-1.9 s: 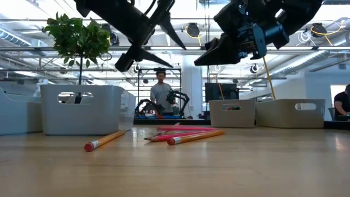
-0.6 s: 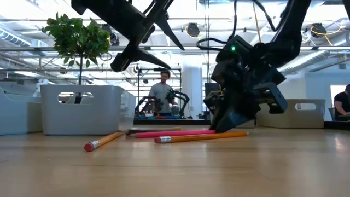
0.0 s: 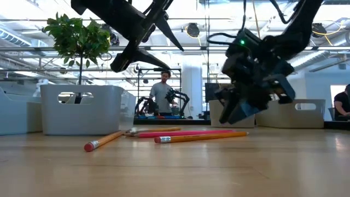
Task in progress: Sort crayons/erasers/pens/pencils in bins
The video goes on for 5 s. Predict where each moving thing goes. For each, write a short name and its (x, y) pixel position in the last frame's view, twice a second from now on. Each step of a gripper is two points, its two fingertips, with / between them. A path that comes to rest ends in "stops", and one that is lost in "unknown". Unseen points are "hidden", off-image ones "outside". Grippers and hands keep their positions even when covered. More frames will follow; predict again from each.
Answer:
pink colored pencil: (185, 132) (185, 132) (185, 132) (185, 132) (185, 132) (185, 132) (186, 132) (188, 132) (189, 132) (189, 132) (198, 119)
robot's left gripper: (172, 68)/(185, 51) (171, 69)/(184, 52) (171, 69)/(184, 52) (175, 64)/(187, 46) (177, 62)/(188, 45) (171, 71)/(183, 55) (171, 71)/(183, 56) (171, 70)/(182, 54) (168, 73)/(180, 57) (174, 83)/(182, 75) (188, 100)/(196, 97)
robot's right gripper: (229, 121)/(222, 121) (228, 137)/(223, 137) (240, 157)/(239, 157) (231, 143)/(230, 143) (223, 120)/(223, 120) (220, 109)/(220, 109) (223, 116)/(218, 117) (224, 143)/(221, 143) (225, 148)/(224, 148) (222, 141)/(222, 141) (223, 122)/(222, 122)

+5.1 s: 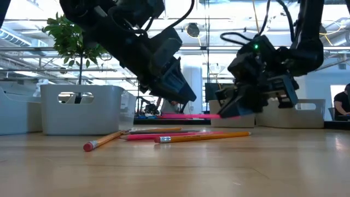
pink colored pencil: (200, 116) (196, 96) (198, 94) (171, 73) (103, 56) (30, 66) (20, 96) hidden hidden hidden hidden
orange pencil with eraser: (202, 137) (202, 137) (202, 137) (202, 137) (202, 137) (202, 137) (202, 137) (202, 137) (207, 138) (212, 139) (218, 140)
robot's left gripper: (188, 102)/(196, 99) (189, 101)/(198, 96) (193, 100)/(194, 99) (180, 80)/(181, 79) (82, 47)/(83, 46) (19, 68)/(19, 68) (3, 86)/(6, 86) outside (82, 22)/(85, 8) (109, 26)/(113, 12) (111, 24)/(116, 9)
robot's right gripper: (222, 117)/(221, 117) (215, 98)/(215, 98) (217, 95)/(217, 96) (219, 61)/(208, 66) (223, 31)/(218, 43) (226, 41)/(221, 52) (221, 52)/(217, 63) (211, 101)/(202, 102) (194, 118)/(187, 118) (186, 131)/(179, 130) (201, 152)/(197, 152)

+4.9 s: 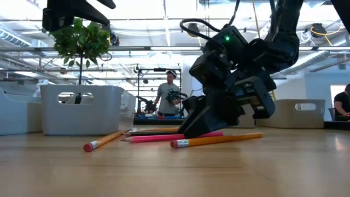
pink colored pencil: (173, 137) (184, 136) (193, 135) (193, 135) (192, 135) (196, 135) (215, 122) (215, 98) (248, 132) (311, 159) (333, 171)
orange pencil with eraser: (216, 140) (226, 141) (234, 142) (234, 142) (234, 142) (234, 142) (234, 142) (234, 142) (236, 143) stops
robot's left gripper: (111, 24)/(116, 9) (120, 23)/(124, 8) (160, 28)/(165, 15) (191, 68)/(200, 61) (183, 90)/(198, 83) (179, 94)/(195, 85) (182, 105)/(198, 100) (189, 106)/(207, 98) (200, 104)/(201, 103) (201, 101)/(203, 100) (215, 89)/(218, 85)
robot's right gripper: (194, 147)/(189, 146) (220, 152)/(218, 151) (224, 154)/(220, 153) (230, 163)/(229, 162) (229, 163)/(228, 162) (225, 151)/(224, 151) (224, 122)/(223, 122) (222, 95)/(221, 95) (224, 93)/(224, 93) (262, 97)/(250, 97) outside/(342, 99)

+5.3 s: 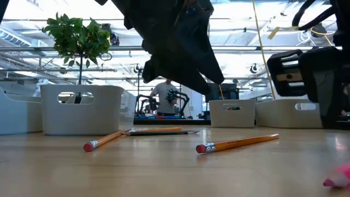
pink colored pencil: (339, 177) (339, 177) (337, 176) (335, 175) (332, 149) (299, 145) (259, 148) (259, 148) (259, 148) (248, 145) (246, 145)
robot's left gripper: (209, 92)/(221, 82) (207, 93)/(221, 79) (209, 89)/(223, 73) (214, 32)/outside (212, 35)/outside (227, 65)/(248, 28) (246, 70)/(268, 32) (247, 71)/(270, 32) (247, 74)/(270, 38) (249, 74)/(272, 39) (249, 76)/(270, 45)
robot's right gripper: outside/(325, 126) outside/(312, 162) outside outside outside/(346, 163) (300, 80)/(300, 80) (298, 79)/(298, 79) (311, 105)/(291, 106) (315, 141)/(295, 138) (305, 159)/(296, 157) (305, 180)/(302, 179)

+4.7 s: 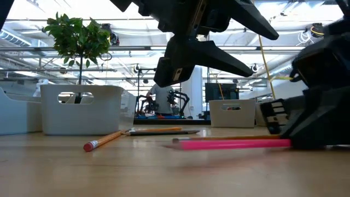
pink colored pencil: (241, 144) (250, 146) (251, 118) (244, 71) (242, 62) (230, 66) (133, 20) (51, 30) (20, 77) (23, 95) hidden
robot's left gripper: (249, 74)/(272, 39) (236, 85)/(256, 56) (228, 93)/(244, 66) (239, 83)/(257, 54) (245, 70)/(248, 66) (235, 69)/(236, 67) (136, 26)/(136, 24) (59, 24)/(60, 24) (14, 83)/(15, 83) (16, 100)/(17, 100) (2, 111)/(7, 115)
robot's right gripper: (306, 171)/(303, 171) (306, 174)/(303, 173) (294, 115)/(291, 115) (282, 71)/(280, 71) (280, 72)/(278, 72) (281, 48)/(256, 53) outside outside outside outside outside

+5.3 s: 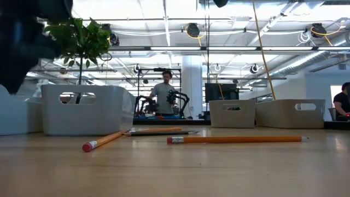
orange pencil with eraser: (237, 140) (237, 140) (237, 140) (237, 140) (237, 143) (249, 147) (254, 149) (259, 151) (265, 152) (277, 154) (297, 156)
robot's left gripper: outside/(8, 95) (69, 44)/(77, 35) (111, 12)/outside (115, 13)/outside (111, 4)/outside (110, 2)/outside (114, 13)/outside (124, 18)/(129, 0) (128, 24)/(134, 8) stops
robot's right gripper: outside (248, 62)/(230, 68) (268, 76)/(249, 80) (238, 113)/(223, 112) (231, 141)/(220, 139) (274, 184)/(260, 179) (282, 192)/(271, 189) outside outside (317, 196)/(284, 186) (323, 163)/(286, 157)

